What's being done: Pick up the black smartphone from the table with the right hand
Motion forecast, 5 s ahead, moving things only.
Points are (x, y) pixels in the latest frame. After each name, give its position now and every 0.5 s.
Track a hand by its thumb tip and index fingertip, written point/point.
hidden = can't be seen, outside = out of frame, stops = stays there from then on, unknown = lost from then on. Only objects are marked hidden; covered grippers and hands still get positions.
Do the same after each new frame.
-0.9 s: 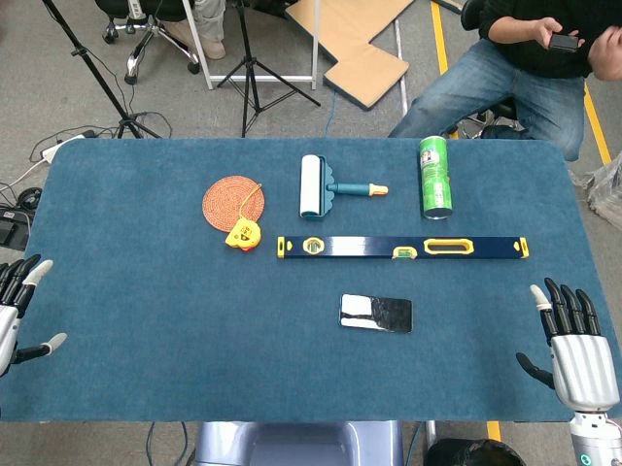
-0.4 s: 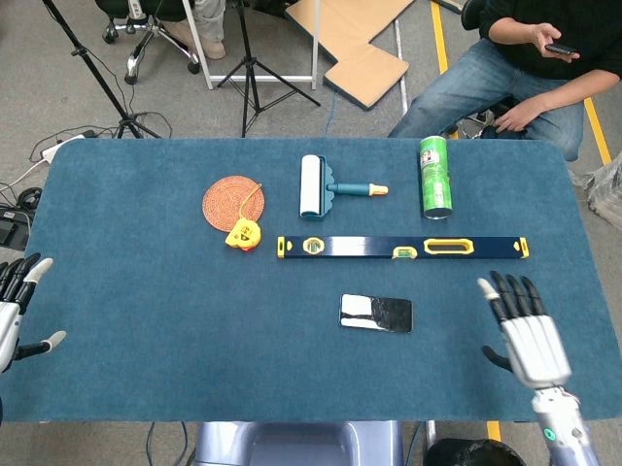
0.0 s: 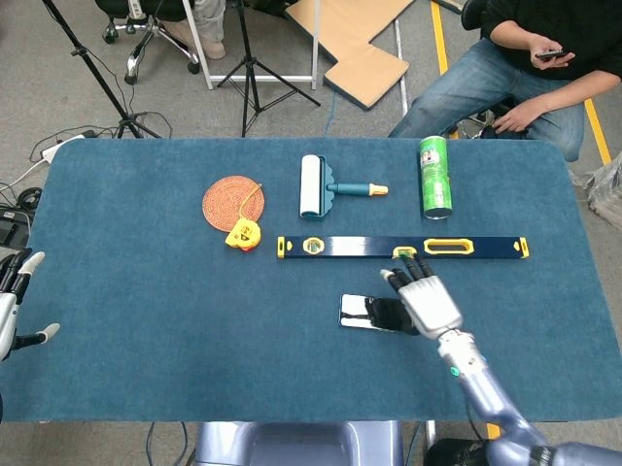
black smartphone with light blue back: (376, 314) (376, 314) (376, 314) (376, 314) (375, 313) (366, 304) (360, 294) (361, 287) (364, 287) (373, 300) (381, 298)
dark gray smartphone: (552, 54) (555, 56) (562, 46) (561, 53) (561, 54) (561, 53) (560, 53) (558, 55) (556, 58) stops
left robot hand: (58, 325)/(44, 253) (60, 324)/(47, 253) (63, 324)/(51, 253) (64, 324)/(52, 253) (63, 324)/(51, 253) (64, 325)/(52, 254) (66, 326)/(55, 256) (69, 328)/(59, 257) (67, 327)/(56, 256) (69, 328)/(59, 258) (71, 329)/(62, 259)
right robot hand: (372, 306)/(382, 272) (348, 319)/(339, 282) (352, 323)/(344, 286) (356, 324)/(348, 289) (355, 324)/(348, 288) (350, 322)/(341, 280) (349, 316)/(344, 269) (354, 304)/(362, 255) (358, 294)/(376, 254) (371, 303)/(389, 268) (385, 303)/(411, 253)
human hand on the left: (561, 48)/(573, 54) (547, 49)/(573, 60) (554, 37)/(579, 50) (551, 46)/(578, 57) (551, 47)/(578, 58) (555, 48)/(578, 58) (558, 48)/(577, 58) (555, 48)/(575, 60) (549, 53)/(572, 63) (553, 56)/(571, 64) (554, 55)/(572, 65)

